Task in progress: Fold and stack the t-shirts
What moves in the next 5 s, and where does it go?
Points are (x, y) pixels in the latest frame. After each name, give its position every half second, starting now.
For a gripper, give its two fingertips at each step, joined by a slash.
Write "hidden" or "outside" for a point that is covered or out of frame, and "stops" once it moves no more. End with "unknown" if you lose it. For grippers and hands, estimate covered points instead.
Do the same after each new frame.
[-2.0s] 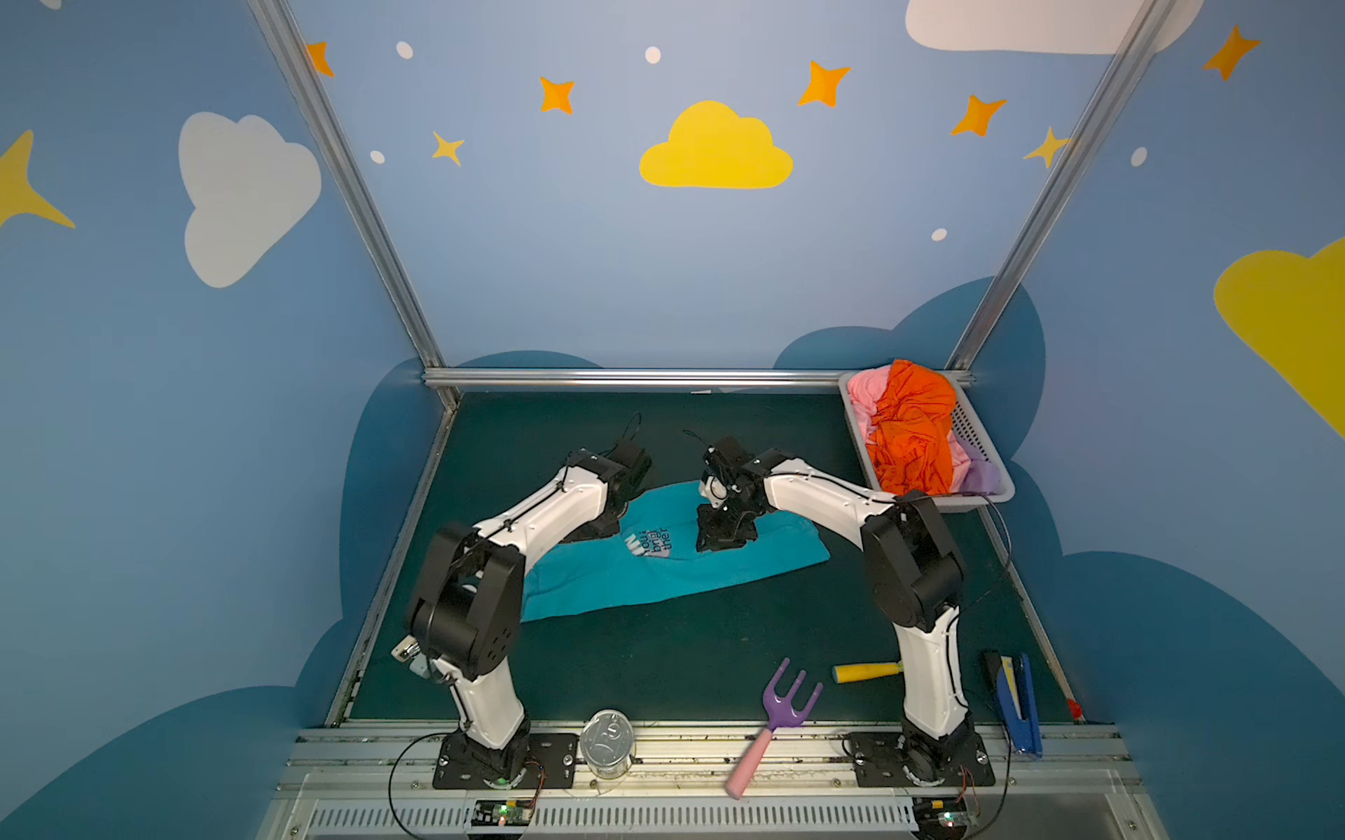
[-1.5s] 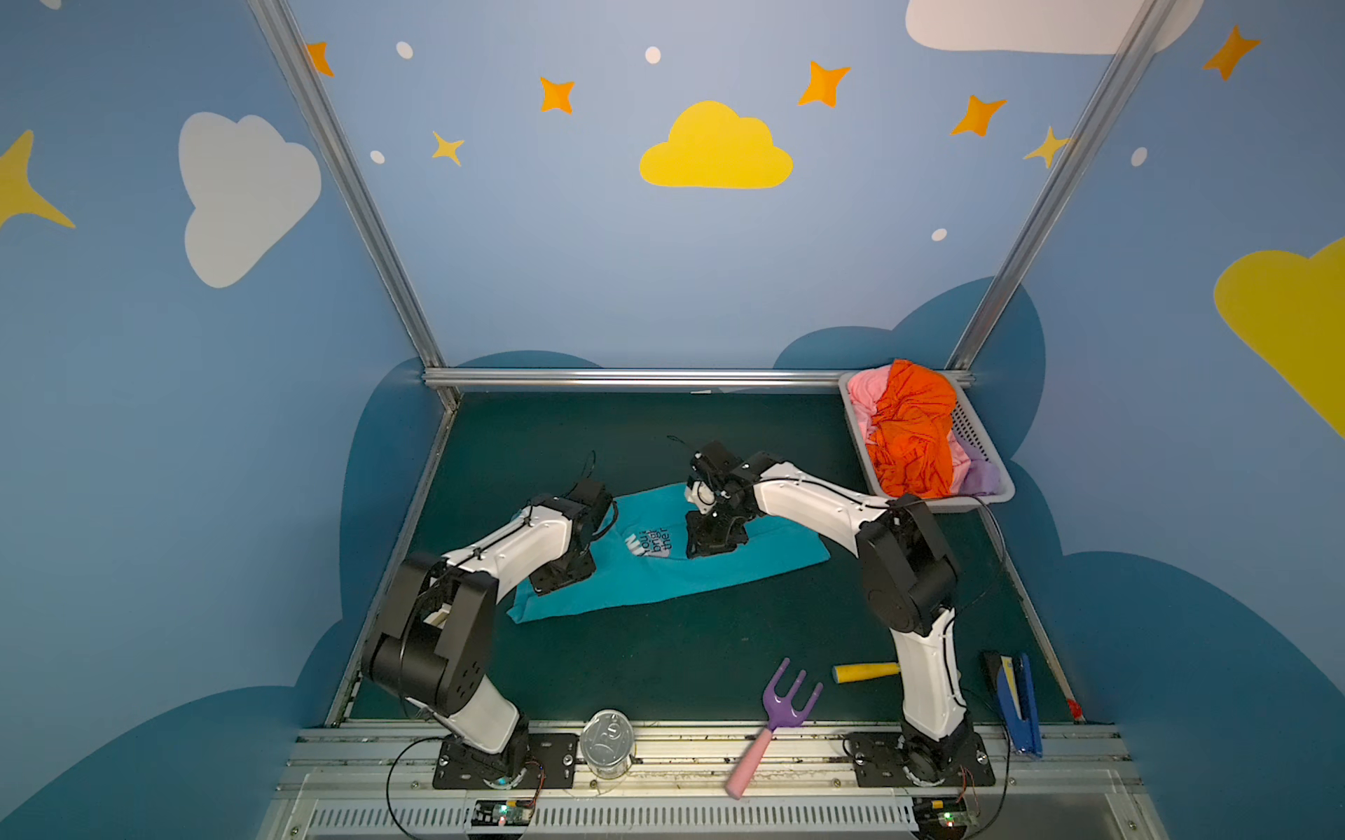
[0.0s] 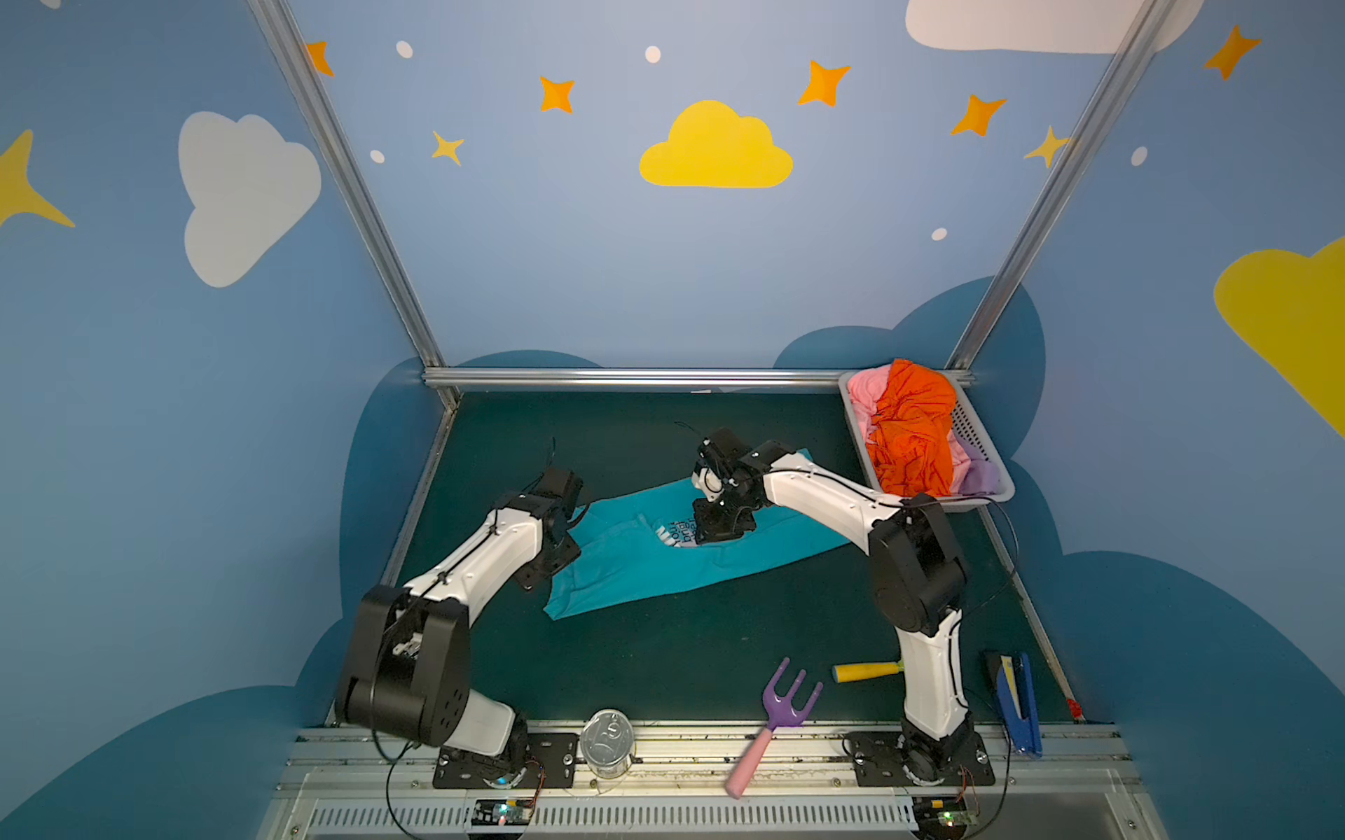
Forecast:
left gripper: (523, 584)/(536, 590) (548, 565)/(562, 569) (553, 556)/(567, 560) (554, 552)/(569, 556) (557, 549)/(571, 554) (561, 546)/(574, 552) (561, 545)/(574, 550) (561, 544)/(574, 548) (558, 550)/(571, 554) (554, 557)/(567, 561) (551, 562)/(563, 566)
right gripper: (693, 533)/(702, 544) (690, 546)/(698, 554) (688, 548)/(696, 556) (687, 548)/(696, 556) (687, 549)/(696, 557) (687, 550)/(696, 559) (686, 550)/(695, 559) (685, 550)/(694, 559) (670, 543)/(678, 551) (650, 534)/(659, 543) (635, 526)/(644, 534)

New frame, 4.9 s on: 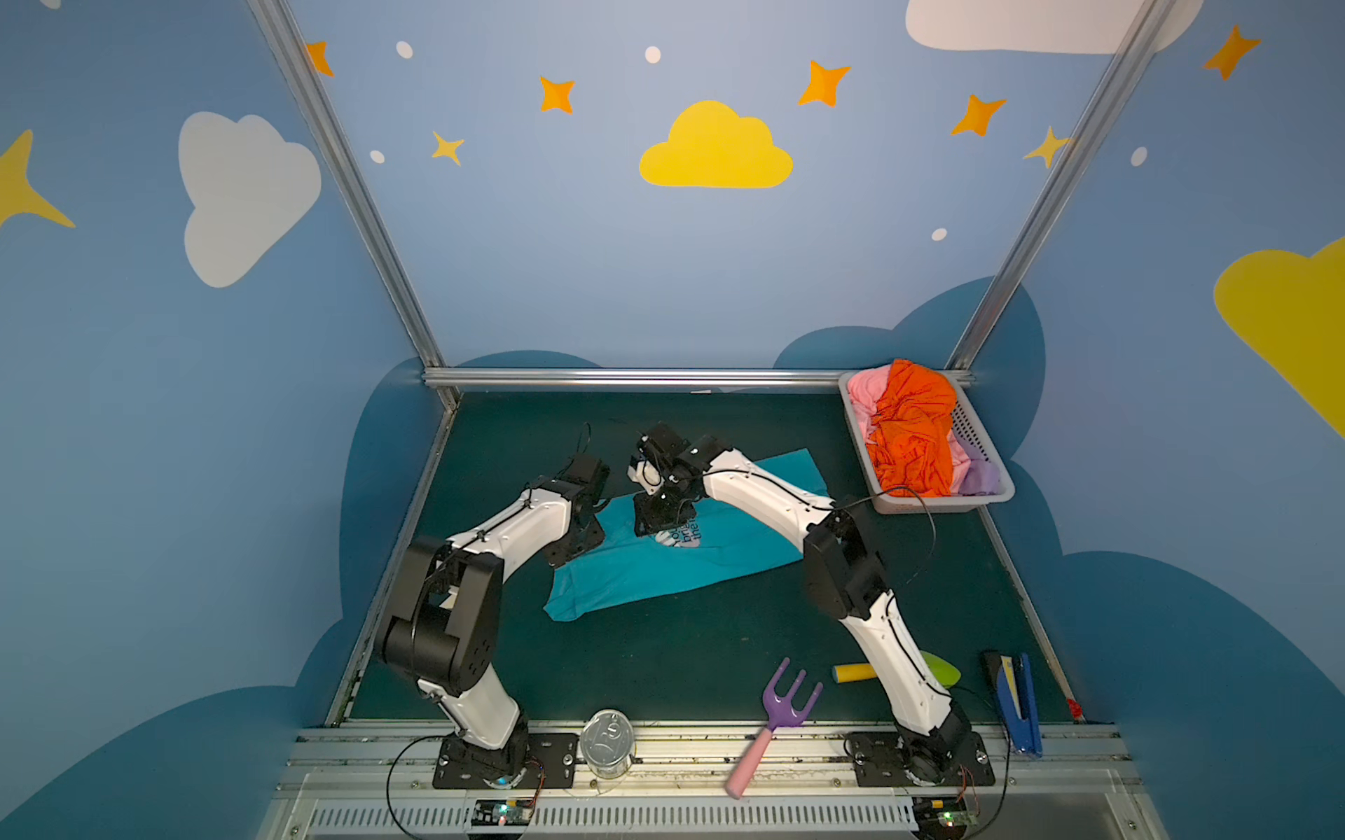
teal t-shirt: (689, 538) (690, 536) (691, 535) (691, 533) (691, 531) (691, 533) (689, 535) (681, 539) (677, 542) (685, 542) (719, 549)
left gripper: (551, 563)/(563, 567) (551, 557)/(563, 561) (551, 552)/(563, 556) (551, 546)/(563, 550) (552, 547)/(565, 551) (536, 592)/(549, 598) (533, 614)/(546, 620) (535, 608)/(548, 614) (557, 602)/(570, 608) (573, 577)/(586, 584) (624, 482)/(637, 486)
right gripper: (635, 527)/(643, 535) (638, 521)/(647, 529) (642, 514)/(650, 523) (645, 508)/(654, 517) (656, 515)/(665, 525) (671, 522)/(680, 532) (690, 537)/(698, 547) (719, 535)/(728, 546) (751, 535)/(759, 546) (757, 566)/(765, 577) (702, 606)/(712, 616)

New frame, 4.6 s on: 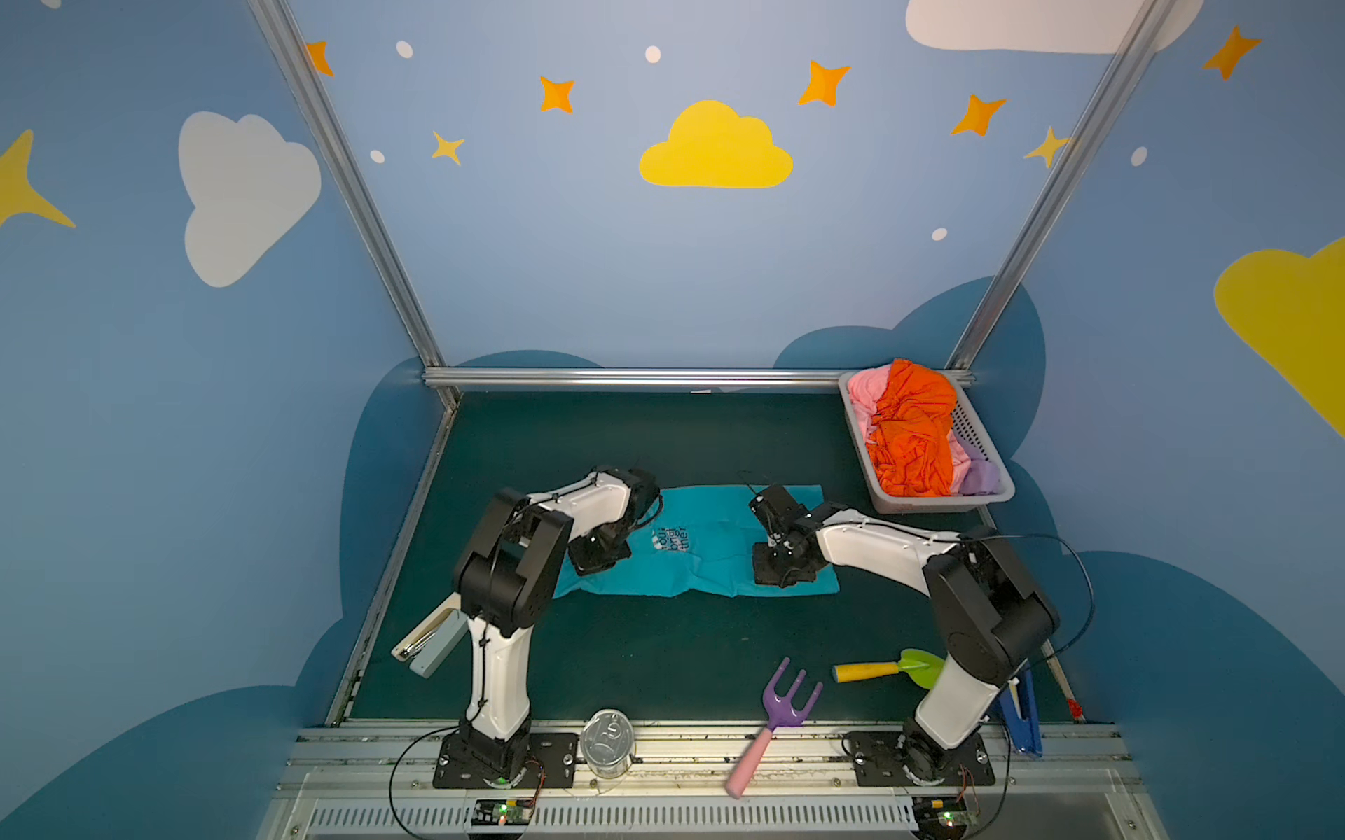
teal t-shirt: (687, 542) (727, 550) (700, 559) (700, 559) (700, 559) (700, 559) (700, 559) (697, 531) (693, 493) (689, 483) (681, 487)
left gripper: (574, 569)/(586, 575) (637, 460)/(649, 464) (601, 456)/(616, 460) (613, 575)/(630, 581) (624, 672)/(642, 680) (630, 681)/(646, 689) (628, 681)/(645, 689) (639, 617)/(656, 616) (651, 532)/(668, 520) (640, 515)/(657, 504) (632, 518)/(647, 508)
right gripper: (754, 575)/(763, 586) (689, 613)/(700, 624) (693, 601)/(704, 611) (747, 611)/(759, 622) (788, 622)/(800, 633) (778, 636)/(790, 647) (778, 642)/(789, 651) (764, 578)/(774, 586) (745, 496)/(753, 502) (729, 474)/(740, 481) (731, 471)/(742, 478)

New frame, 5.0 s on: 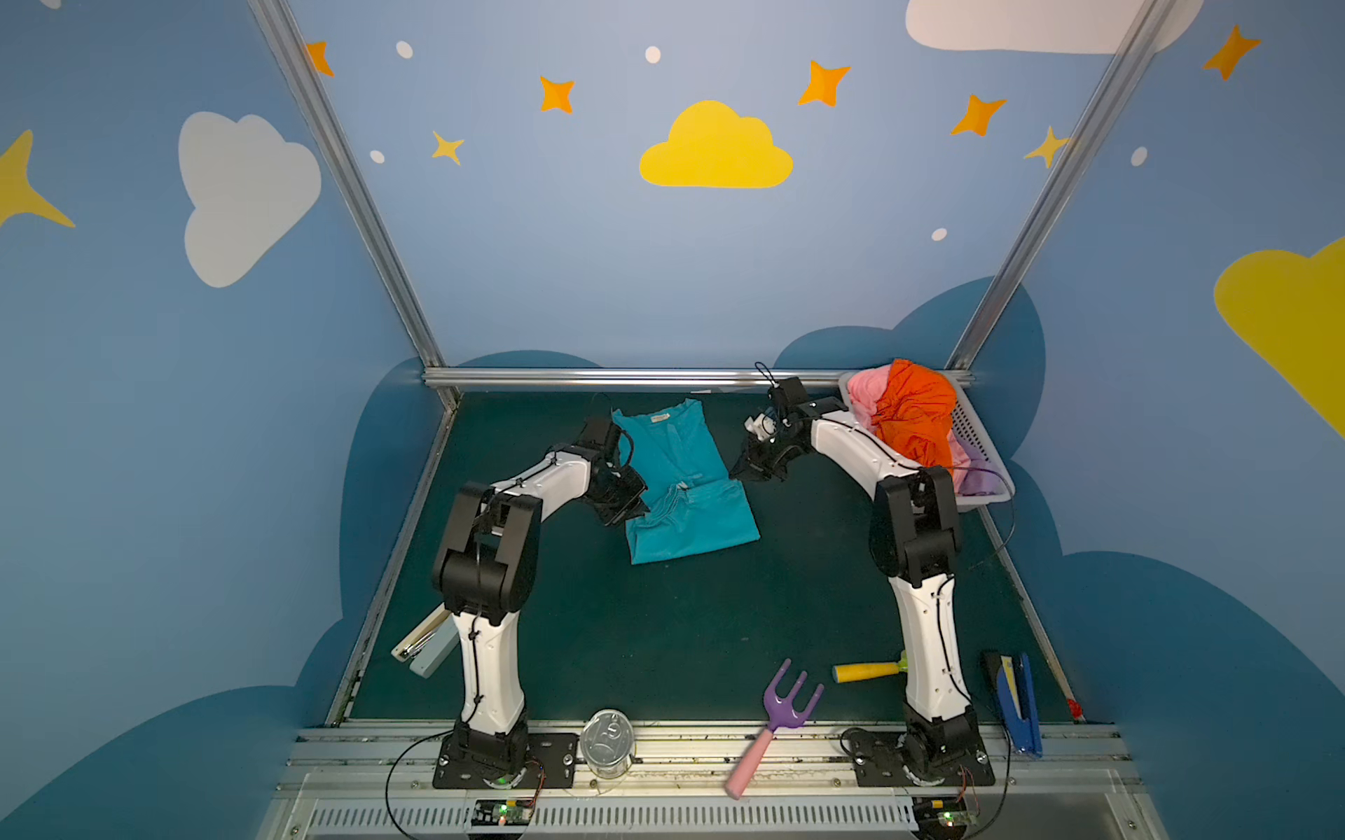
left gripper: (633, 519)/(647, 508) (624, 518)/(639, 505) (618, 521)/(633, 508) (653, 515)/(672, 503) (646, 436)/(663, 425) (643, 493)/(662, 483) (659, 494)/(676, 483) (629, 456)/(645, 446) (638, 542)/(656, 530) (635, 534)/(646, 516) (625, 565)/(637, 552)
right gripper: (731, 472)/(742, 479) (726, 468)/(740, 478) (723, 494)/(736, 500) (701, 502)/(716, 510) (698, 445)/(713, 453) (719, 457)/(732, 473) (682, 491)/(696, 500) (738, 452)/(754, 463) (747, 502)/(760, 512) (773, 494)/(784, 525) (752, 511)/(764, 533)

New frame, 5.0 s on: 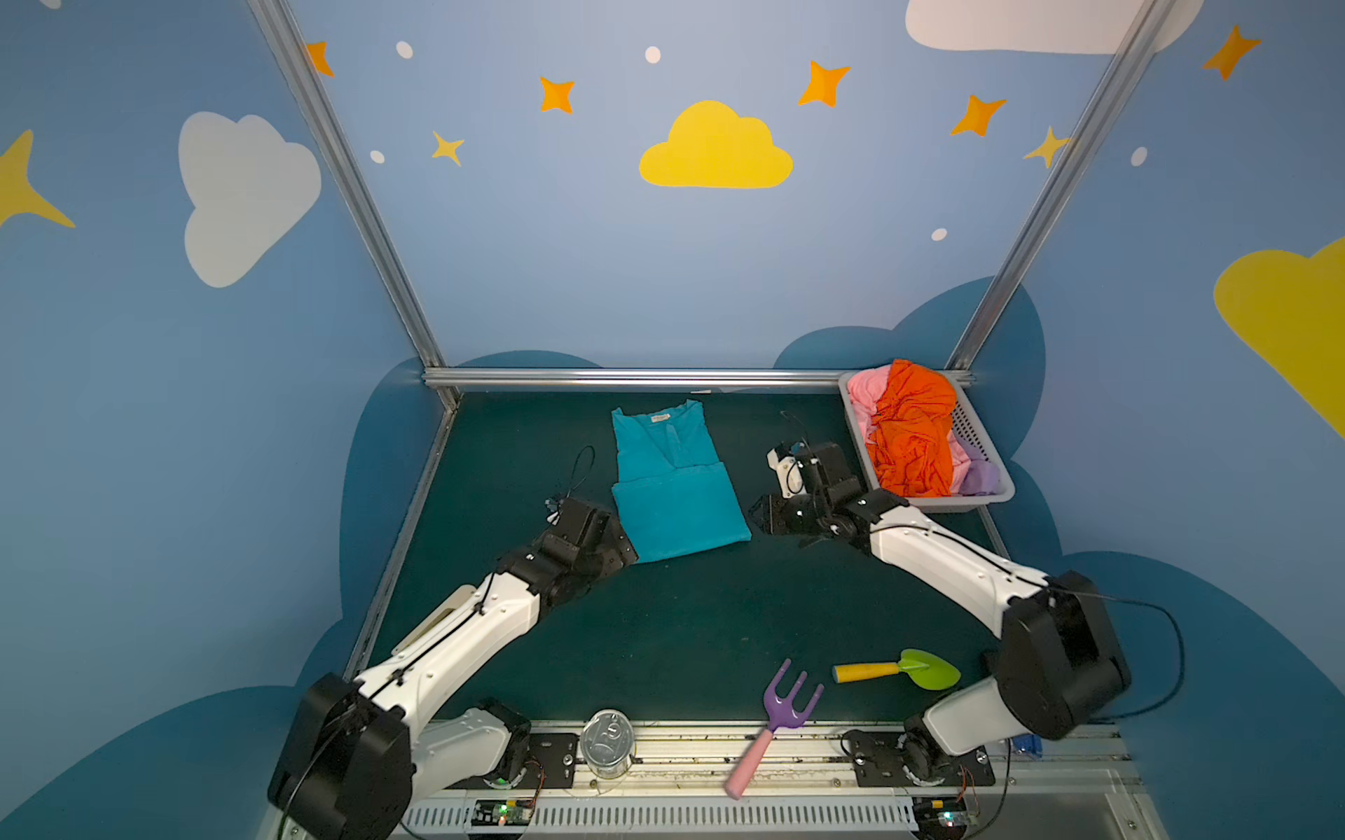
teal t-shirt: (679, 487) (679, 487) (677, 487) (692, 521) (701, 544) (704, 531) (700, 524) (700, 524) (703, 543) (708, 538) (704, 523)
left gripper: (624, 567)/(637, 554) (637, 561)/(647, 550) (632, 557)/(640, 547) (635, 592)/(646, 581) (637, 599)/(646, 588) (642, 553)/(650, 543) (642, 515)/(650, 506) (641, 524)/(649, 515) (637, 583)/(645, 573) (647, 556)/(656, 548) (643, 504)/(654, 496)
right gripper: (750, 512)/(763, 533) (725, 535)/(740, 546) (736, 535)/(745, 544) (754, 572)/(763, 581) (774, 587)/(782, 597) (776, 531)/(784, 541) (760, 496)/(768, 503) (762, 508)/(770, 516) (780, 567)/(788, 577) (784, 546)/(792, 554) (759, 481)/(767, 487)

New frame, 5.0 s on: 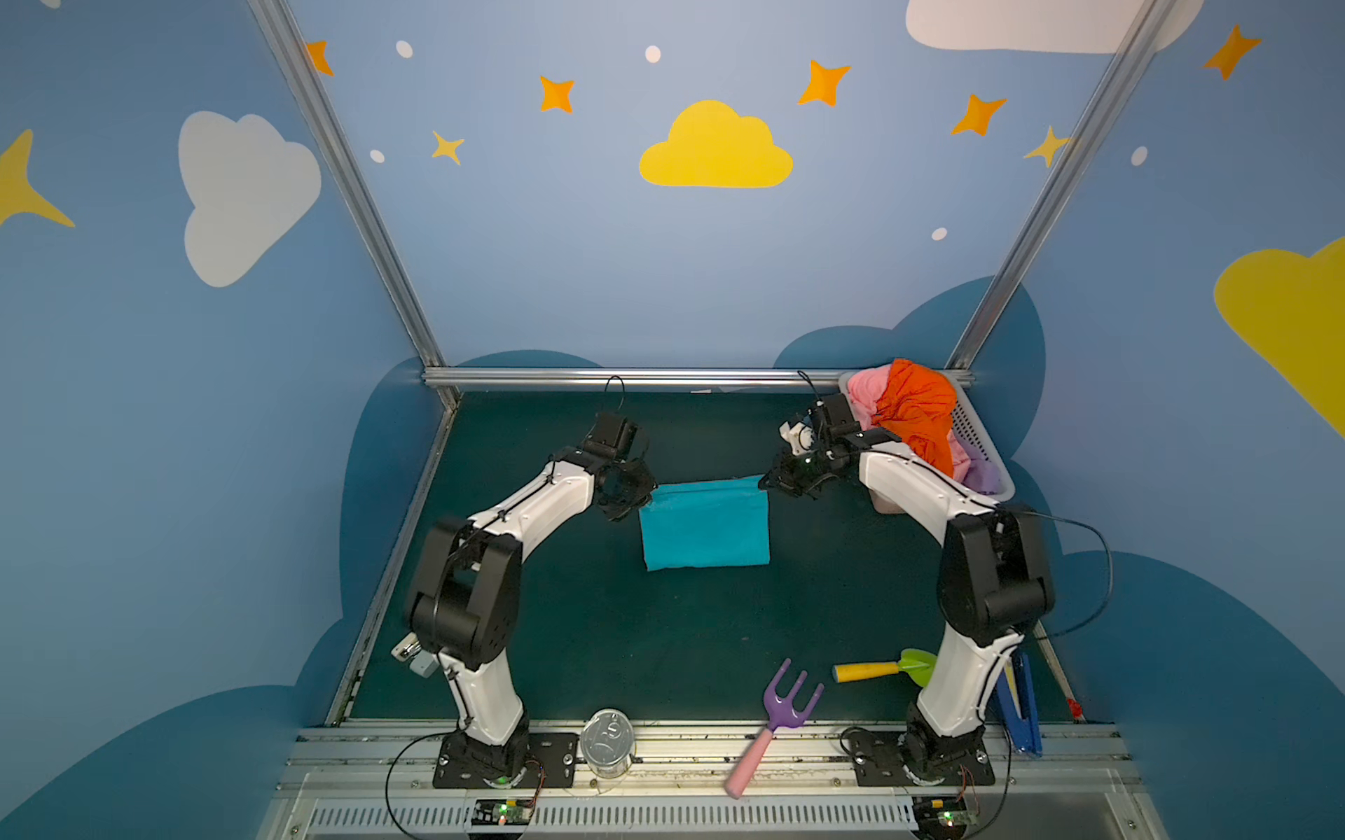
teal t-shirt: (704, 523) (702, 517) (702, 514) (700, 513) (700, 514) (700, 514) (695, 507) (694, 493) (731, 514) stops
left gripper: (643, 504)/(654, 496) (637, 487)/(647, 479) (654, 477)/(668, 462) (664, 471)/(679, 458) (654, 464)/(668, 451) (639, 451)/(654, 439) (645, 487)/(656, 478) (635, 481)/(645, 471) (657, 521)/(666, 512) (643, 512)/(654, 500) (628, 506)/(641, 493)
right gripper: (759, 481)/(767, 487) (750, 475)/(759, 481) (776, 460)/(790, 470) (742, 472)/(755, 481) (748, 472)/(761, 479) (763, 462)/(778, 472) (749, 487)/(760, 496) (761, 466)/(776, 477) (772, 464)/(787, 474) (776, 492)/(791, 503) (778, 504)/(792, 514)

